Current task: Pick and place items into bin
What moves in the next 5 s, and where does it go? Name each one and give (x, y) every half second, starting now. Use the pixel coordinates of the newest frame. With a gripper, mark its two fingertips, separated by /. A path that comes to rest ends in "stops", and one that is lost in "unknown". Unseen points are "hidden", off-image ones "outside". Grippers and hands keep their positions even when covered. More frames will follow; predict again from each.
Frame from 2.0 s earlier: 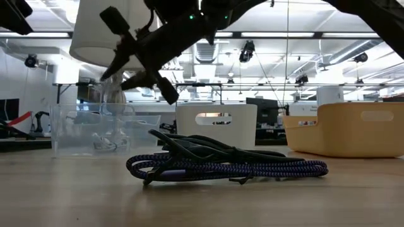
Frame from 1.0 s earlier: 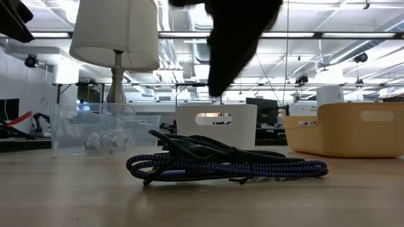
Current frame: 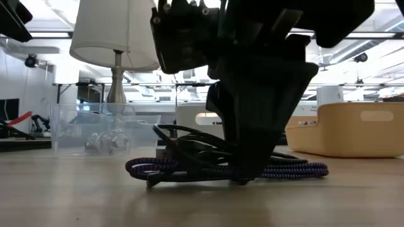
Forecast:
black coiled cable: (220, 153) (224, 153) (230, 153) (168, 95) (121, 91) (99, 112) (102, 125) (104, 136) stops
purple braided cable: (227, 170) (236, 172) (243, 171) (250, 171) (251, 172) (251, 172) (251, 172) (251, 172) (251, 171) (245, 170) (214, 162)
white coiled cable: (114, 141) (114, 141) (114, 141) (114, 141) (114, 141) (115, 140) (119, 138) (123, 137) stops
robot's right gripper: (253, 182)/(241, 179) (243, 151)/(238, 153) (256, 172)/(247, 171) (196, 115)/(197, 117) (101, 54)/(104, 58) (97, 80)/(110, 94) (209, 50)/(204, 61) (270, 108)/(254, 116) (269, 177)/(256, 168) (254, 201)/(249, 193) (226, 179)/(226, 179)

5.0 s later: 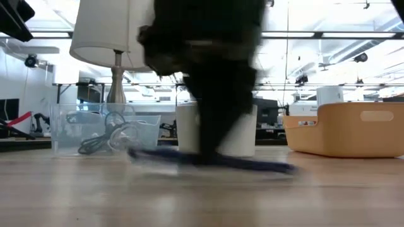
purple braided cable: (211, 161) (115, 49) (92, 116) (80, 145) stops
robot's left gripper: (25, 35)/(15, 29) (24, 34)/(14, 27) (32, 31)/(22, 24) (37, 35)/(29, 29) outside outside (113, 36)/(112, 29) (92, 32)/(91, 24) (95, 43)/(91, 37) (94, 40)/(89, 34) (94, 46)/(89, 41)
robot's right gripper: (210, 170)/(211, 170) (108, 52)/(109, 52) (102, 95)/(110, 103) (141, 39)/(158, 49) outside/(243, 12) (252, 6)/(258, 20) (292, 30)/(295, 42) (331, 44)/(336, 54) (324, 28)/(322, 38) (317, 23)/(312, 35) (321, 34)/(313, 47)

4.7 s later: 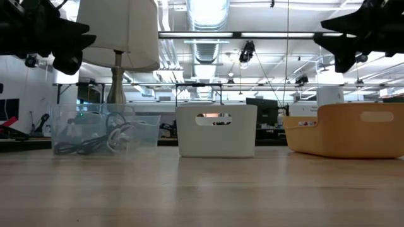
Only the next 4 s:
robot's left gripper: (94, 39)/(89, 34) (93, 51)/(88, 46) (89, 54)/(83, 49) (90, 57)/(84, 51) (91, 51)/(84, 46) (92, 58)/(86, 53) (93, 64)/(87, 59) (93, 69)/(87, 64) (93, 70)/(87, 65)
robot's right gripper: (317, 27)/(311, 40) (325, 33)/(316, 46) (327, 44)/(317, 56) stops

